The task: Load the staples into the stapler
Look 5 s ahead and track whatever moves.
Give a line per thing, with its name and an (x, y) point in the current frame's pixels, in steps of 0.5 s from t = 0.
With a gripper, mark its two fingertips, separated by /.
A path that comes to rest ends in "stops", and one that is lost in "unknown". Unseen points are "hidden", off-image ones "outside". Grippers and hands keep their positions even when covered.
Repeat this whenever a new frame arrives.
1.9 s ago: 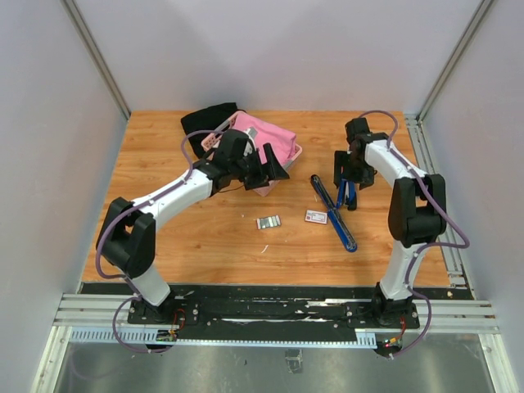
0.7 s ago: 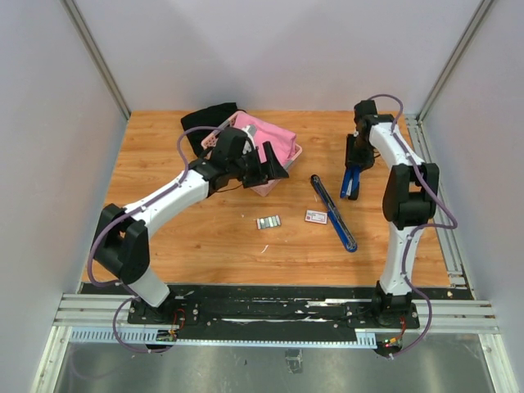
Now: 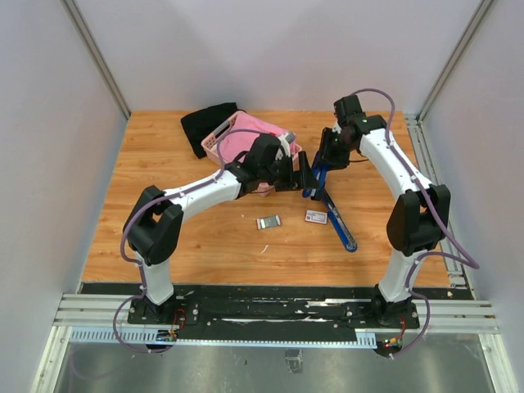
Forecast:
blue stapler with black tip: (316, 180) (308, 179) (300, 175) (285, 157) (276, 140) (277, 135) (277, 132) (276, 133) (280, 148) (286, 164) (302, 162)
robot's left gripper: (301, 189)/(320, 186) (302, 192)/(313, 192) (300, 193)/(309, 193) (272, 177)/(280, 172) (276, 158)/(281, 155) (277, 156)/(281, 152) (278, 153)/(281, 149) (277, 151)/(280, 148) (263, 173)/(268, 173) (258, 197)/(263, 199) (266, 217)/(270, 220)
robot's right gripper: (316, 166)/(326, 169) (306, 167)/(316, 170) (303, 165)/(319, 169) (312, 146)/(327, 149) (294, 148)/(300, 150) (284, 152)/(286, 153) (283, 154)/(283, 156) (284, 156)/(283, 157) (304, 161)/(304, 163) (326, 148)/(327, 150) (323, 132)/(324, 135)

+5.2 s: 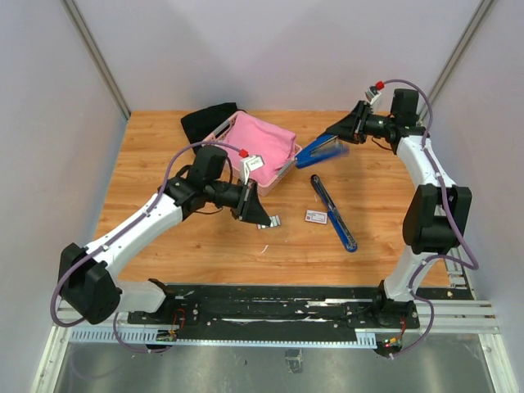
blue stapler with black tip: (320, 151) (321, 153) (297, 168) (292, 171) (289, 172) (289, 173) (288, 174) (285, 177) (280, 181) stops
robot's left gripper: (271, 223)/(271, 223) (278, 194)/(285, 195) (270, 152)/(286, 156) (289, 168)/(295, 173) (288, 166)/(296, 172) (283, 161)/(291, 166) (290, 167)/(292, 169) (283, 177)/(288, 180) (280, 175)/(285, 179) stops
robot's right gripper: (327, 130)/(329, 133) (327, 135)/(330, 138) (300, 146)/(301, 146) (289, 146)/(288, 146) (289, 147)/(288, 146) (289, 148)/(288, 147) (289, 147)/(289, 146) (313, 133)/(320, 136) (309, 165)/(316, 172) (303, 169)/(308, 174) (300, 168)/(303, 172)

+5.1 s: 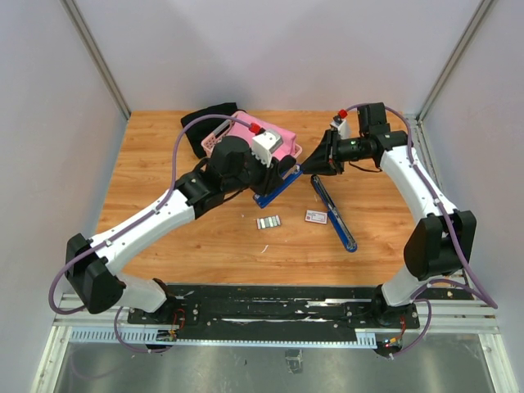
blue stapler with black tip: (278, 183) (277, 185) (275, 187) (275, 188) (278, 183) (279, 181) (289, 174) (294, 174) (297, 175) (304, 168) (312, 156)
robot's left gripper: (279, 176)/(284, 181) (275, 180)/(281, 185) (275, 181)/(281, 186) (276, 180)/(282, 185) (279, 176)/(285, 181) (273, 167)/(294, 182) (264, 142)/(291, 141) (274, 162)/(299, 156) (273, 163)/(298, 156) (248, 177)/(271, 168) (233, 199)/(257, 191)
robot's right gripper: (300, 168)/(303, 172) (300, 167)/(303, 171) (298, 170)/(300, 173) (296, 173)/(298, 176) (292, 172)/(294, 176) (291, 170)/(292, 171) (301, 165)/(303, 165) (302, 164)/(304, 165) (305, 164)/(306, 165) (322, 159)/(324, 159) (325, 146)/(326, 147)

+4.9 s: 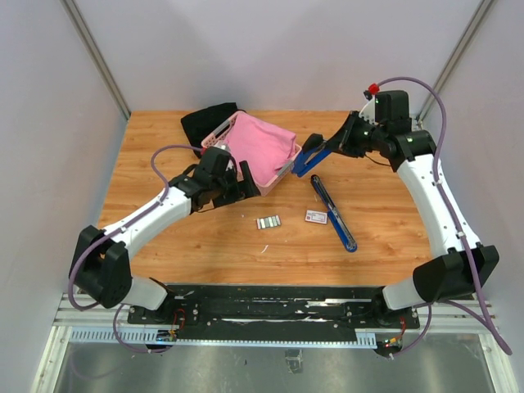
blue stapler with black tip: (312, 156) (312, 158) (301, 168) (300, 173) (307, 164) (304, 166) (300, 171) (300, 172) (300, 170) (296, 165) (294, 157)
robot's left gripper: (234, 200)/(258, 192) (247, 144)/(272, 138) (284, 151)/(309, 147) (272, 166)/(297, 162) (247, 186)/(272, 181) (274, 146)/(297, 141) (283, 163)/(302, 159) (276, 167)/(293, 162) (270, 172)/(276, 170) (258, 170)/(262, 167) (241, 181)/(244, 179)
robot's right gripper: (325, 146)/(326, 147) (324, 149)/(326, 149) (310, 159)/(311, 159) (310, 161)/(312, 161) (318, 149)/(320, 149) (310, 158)/(312, 158) (308, 160)/(310, 160) (306, 161)/(308, 160) (312, 158)/(314, 158) (322, 150)/(324, 151) (323, 135)/(324, 136)

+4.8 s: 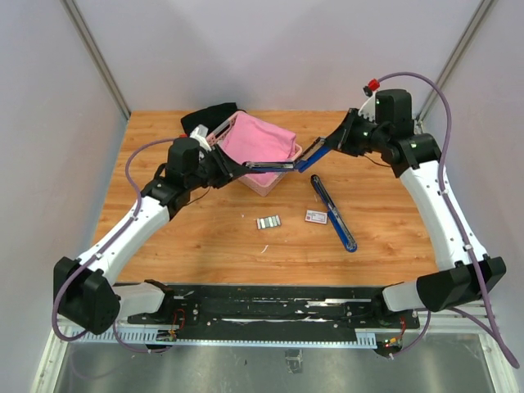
blue stapler with black tip: (293, 160) (297, 150) (284, 162) (278, 169) (280, 174) (276, 183) (257, 199) (240, 214) (234, 221) stops
robot's left gripper: (244, 173)/(248, 170) (230, 184)/(243, 179) (263, 148)/(281, 161) (277, 156)/(294, 172) (283, 166)/(290, 173) (280, 173)/(288, 179) (256, 194)/(265, 196) (235, 206)/(244, 205) (229, 216)/(238, 214) (227, 217)/(239, 215) (213, 199)/(237, 193)
robot's right gripper: (324, 143)/(325, 144) (324, 131)/(325, 131) (311, 138)/(312, 139) (304, 143)/(305, 144) (303, 143)/(304, 143) (302, 144)/(307, 147) (305, 146)/(317, 148) (313, 156)/(327, 157) (309, 167)/(325, 164) (301, 173)/(317, 168) (294, 184)/(307, 180)

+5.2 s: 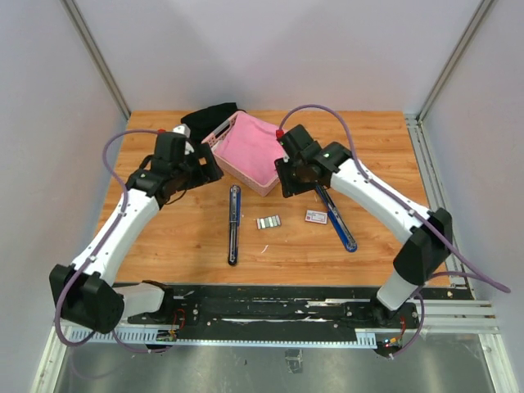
robot's left gripper: (198, 181)/(223, 173) (198, 188)/(222, 178) (200, 189)/(223, 180) (199, 189)/(223, 181) (199, 189)/(222, 182) (204, 190)/(225, 184) (230, 202)/(241, 199) (249, 214)/(257, 211) (254, 220)/(259, 218) (255, 221)/(258, 220) (257, 222)/(260, 222)
robot's right gripper: (286, 194)/(296, 191) (281, 214)/(287, 212) (270, 214)/(275, 213) (273, 223)/(278, 222) (274, 222)/(278, 221) (271, 223)/(275, 222) (274, 215)/(279, 214) (278, 210)/(285, 208) (275, 211)/(282, 210) (274, 213)/(280, 212) (272, 214)/(278, 213)

